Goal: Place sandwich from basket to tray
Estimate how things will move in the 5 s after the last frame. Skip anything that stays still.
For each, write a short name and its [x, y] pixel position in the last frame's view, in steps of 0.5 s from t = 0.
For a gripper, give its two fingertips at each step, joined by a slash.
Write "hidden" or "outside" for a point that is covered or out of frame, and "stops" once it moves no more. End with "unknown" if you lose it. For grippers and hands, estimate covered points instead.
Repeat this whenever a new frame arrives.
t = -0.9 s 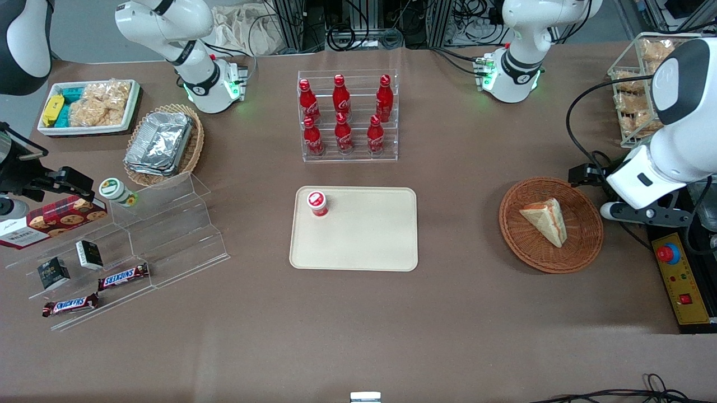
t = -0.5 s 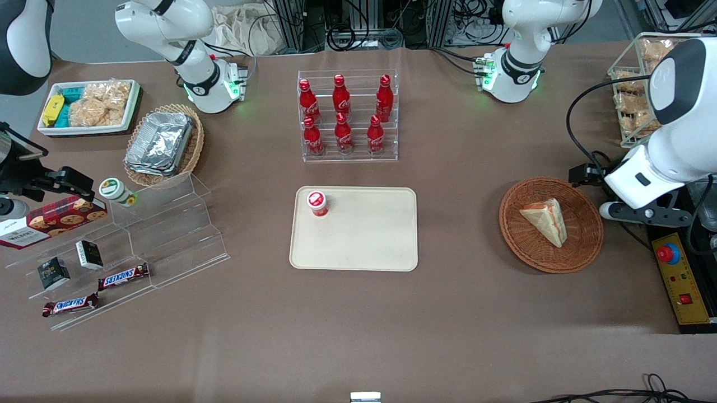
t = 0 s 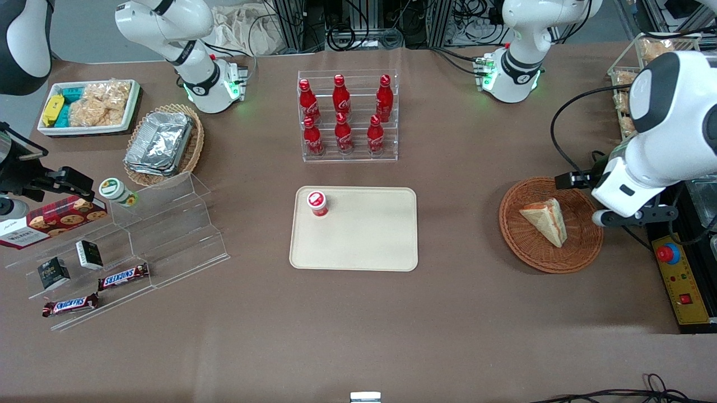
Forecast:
triangular sandwich: [546, 221] [546, 221] [546, 221] [546, 221] [546, 221] [549, 221] [549, 224] [494, 229] [402, 232] hidden hidden
gripper: [561, 191]/[602, 186] [549, 201]/[584, 189] [544, 211]/[573, 195] [546, 221]/[571, 205] [542, 224]/[565, 206] [545, 221]/[558, 210] [557, 220]/[563, 216] [505, 216]/[512, 214] [404, 216]/[410, 216] [396, 225]/[405, 225] [393, 233]/[423, 231]

